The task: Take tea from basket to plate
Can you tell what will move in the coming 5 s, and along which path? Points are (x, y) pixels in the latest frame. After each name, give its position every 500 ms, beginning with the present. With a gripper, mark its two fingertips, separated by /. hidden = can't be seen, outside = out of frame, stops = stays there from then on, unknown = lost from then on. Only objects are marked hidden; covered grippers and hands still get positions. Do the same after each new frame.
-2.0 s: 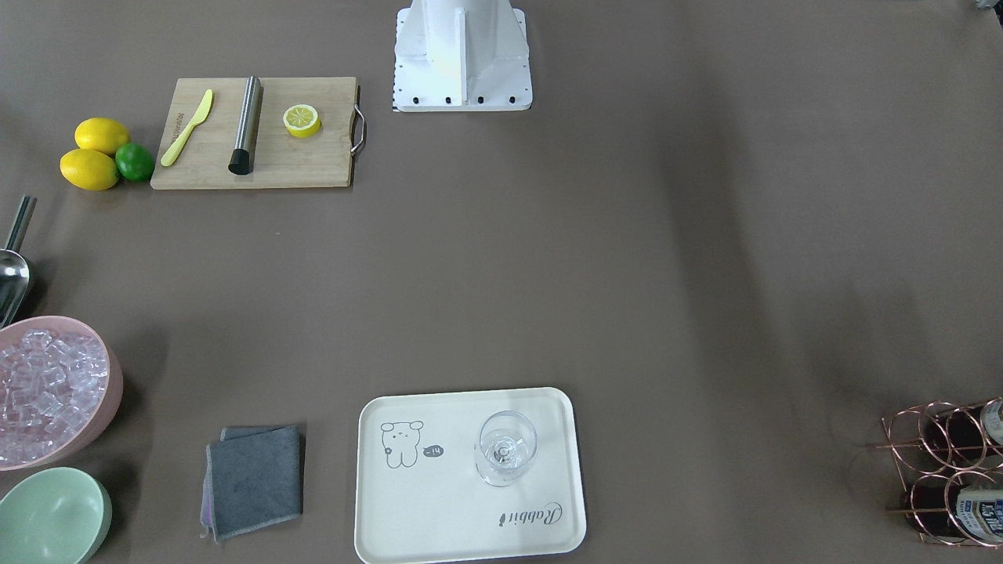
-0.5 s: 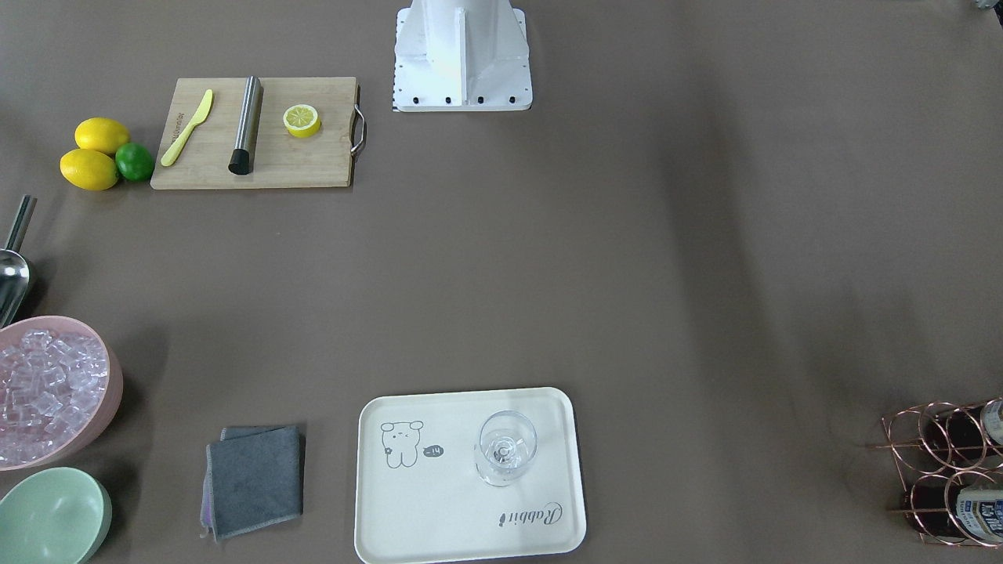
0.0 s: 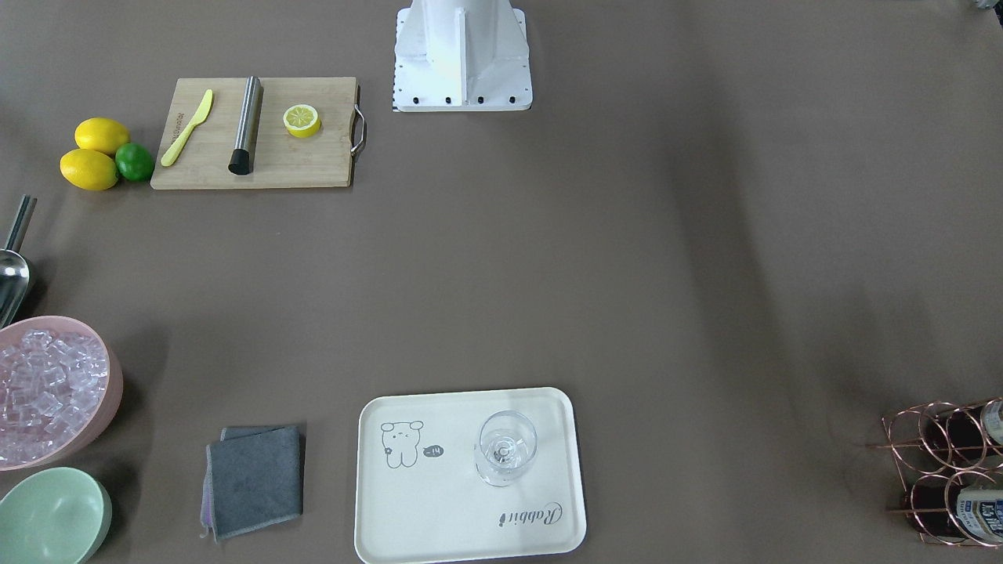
copper wire basket: (964, 473) (964, 473) (964, 473) (964, 473) (964, 473) (964, 473) (964, 473) (964, 473) (964, 473) (954, 463) (913, 425)
white-capped tea bottle: (972, 508) (972, 508) (972, 508) (972, 508) (972, 508) (972, 508) (972, 508) (972, 508) (972, 508) (957, 502) (904, 465)
white-capped tea bottle: (983, 428) (983, 428) (983, 428) (983, 428) (983, 428) (983, 428) (983, 428) (983, 428) (983, 428) (974, 420) (931, 383)
robot's right gripper: outside outside outside outside outside outside outside outside (5, 216)/outside (171, 190)/(124, 248) (321, 133)/(293, 199)

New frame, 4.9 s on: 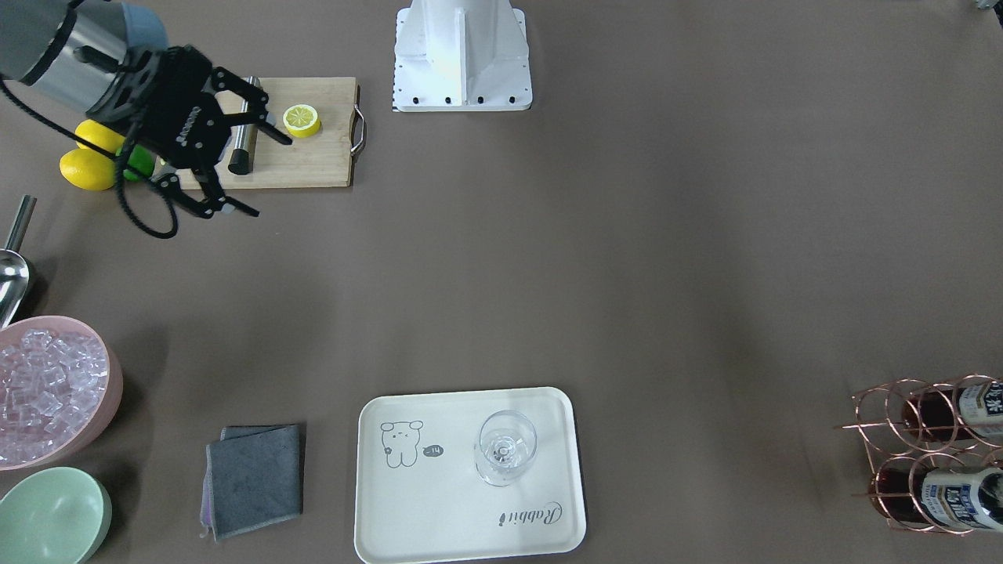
copper wire basket: (945, 454) (797, 318) (695, 268) (598, 227) (518, 192) (502, 182) (448, 189) (480, 198) stops
white-capped tea bottle: (943, 497) (761, 353) (657, 303) (561, 263) (480, 229) (453, 225) (396, 220) (427, 221) (436, 226) stops
white-capped tea bottle: (967, 412) (803, 277) (698, 231) (599, 193) (515, 162) (492, 159) (447, 166) (473, 168) (478, 169) stops
white-capped tea bottle: hidden (871, 324) (777, 282) (673, 236) (586, 196) (563, 188) (511, 213) (540, 206) (545, 202) stops
robot's left gripper: outside (966, 252)/(986, 265) (720, 135)/(733, 146) (609, 117)/(618, 128) (539, 122)/(546, 133) (465, 103)/(469, 115) (456, 99)/(460, 110) (462, 117)/(466, 128) (479, 112)/(484, 123) (488, 114)/(493, 125) (491, 116)/(496, 127)
robot's right gripper: (290, 145)/(259, 211) (381, 115)/(362, 180) (421, 132)/(403, 190) (416, 159)/(400, 214) (389, 172)/(370, 226) (356, 178)/(335, 231) (358, 176)/(338, 229) (362, 176)/(343, 228) (376, 171)/(360, 223) (406, 165)/(394, 217) (432, 168)/(421, 220)

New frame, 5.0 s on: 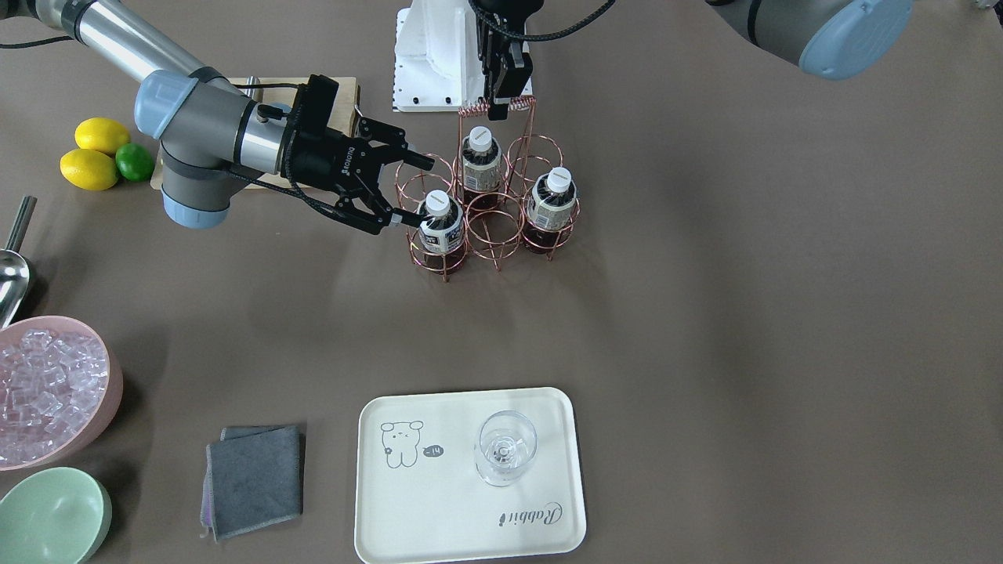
copper wire basket: (487, 197) (487, 197) (487, 197) (488, 197) (489, 197) (488, 199) (488, 201) (519, 221) (624, 234) (733, 276) (822, 343)
white-capped tea bottle: (442, 230) (440, 231) (439, 231) (440, 226) (440, 221) (418, 230) (383, 245) (345, 362) (352, 469) (373, 493) (387, 473)
white-capped tea bottle: (481, 169) (481, 169) (481, 169) (481, 169) (481, 169) (482, 170) (484, 172) (517, 191) (624, 201) (738, 241) (831, 308)
white-capped tea bottle: (550, 207) (550, 207) (550, 207) (551, 206) (551, 205) (553, 208) (556, 212) (596, 237) (705, 263) (809, 312) (889, 379)
robot's left gripper: (491, 116)/(496, 127) (492, 117)/(497, 128) (493, 119)/(497, 130) (494, 119)/(499, 131) (497, 119)/(502, 130) (497, 119)/(502, 130) (501, 119)/(507, 131) (545, 117)/(552, 130) (687, 120)/(697, 134) (933, 201)/(944, 219) outside
robot's right gripper: (434, 168)/(423, 220) (456, 185)/(445, 232) (457, 200)/(450, 229) (453, 207)/(448, 228) (460, 192)/(455, 213) (463, 162)/(456, 187) (417, 173)/(402, 203) (361, 322)/(333, 356) (364, 488)/(332, 519) (424, 509)/(393, 534) (434, 478)/(407, 500)

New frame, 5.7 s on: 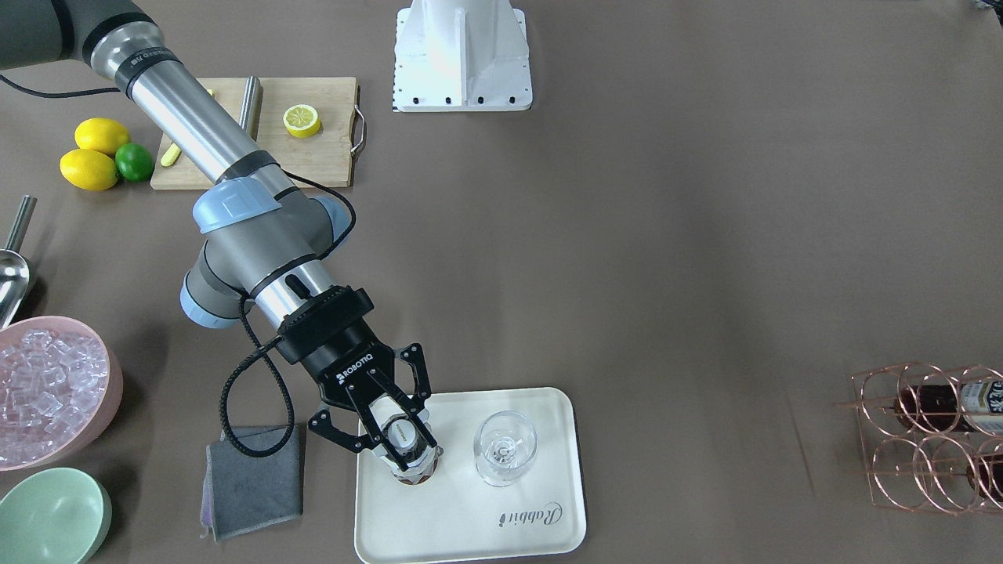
copper wire basket: (948, 439) (950, 460) (952, 480) stops
white-capped tea bottle: (964, 403) (967, 423) (971, 443) stops
robot's left gripper: outside outside outside outside outside outside outside outside/(980, 118) outside/(972, 112) outside/(974, 125) outside/(970, 130)
robot's right gripper: (431, 448)/(407, 467) (428, 430)/(402, 452) (436, 393)/(379, 441) (404, 392)/(329, 462) (339, 344)/(264, 420) (243, 302)/(187, 367) (84, 232)/(24, 278) outside outside outside outside

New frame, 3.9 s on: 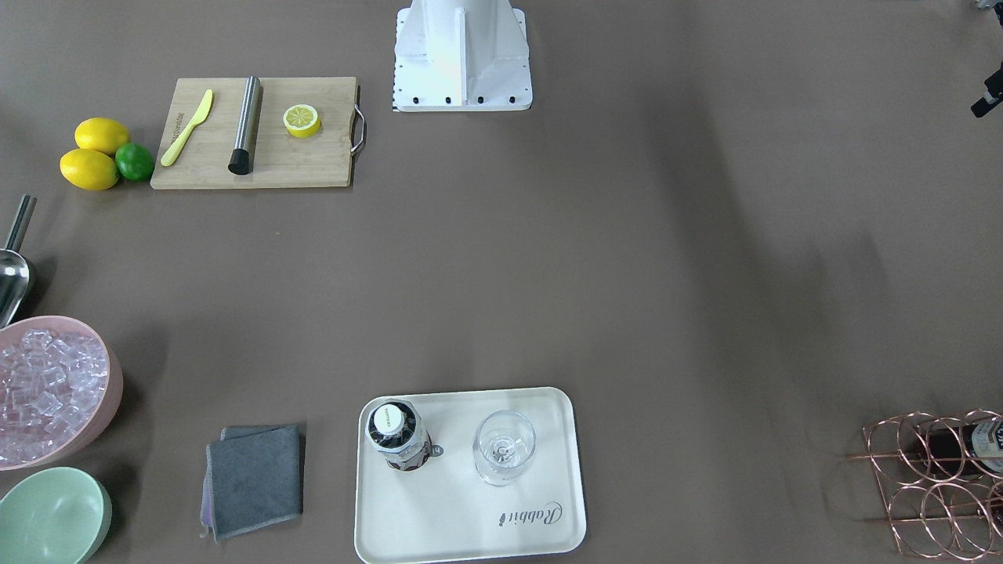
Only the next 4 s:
robot's left gripper: outside/(972, 112) outside/(975, 124) outside/(970, 130) outside/(973, 132) outside/(976, 133) outside/(976, 133) outside/(978, 132) outside/(985, 126) outside/(990, 127)

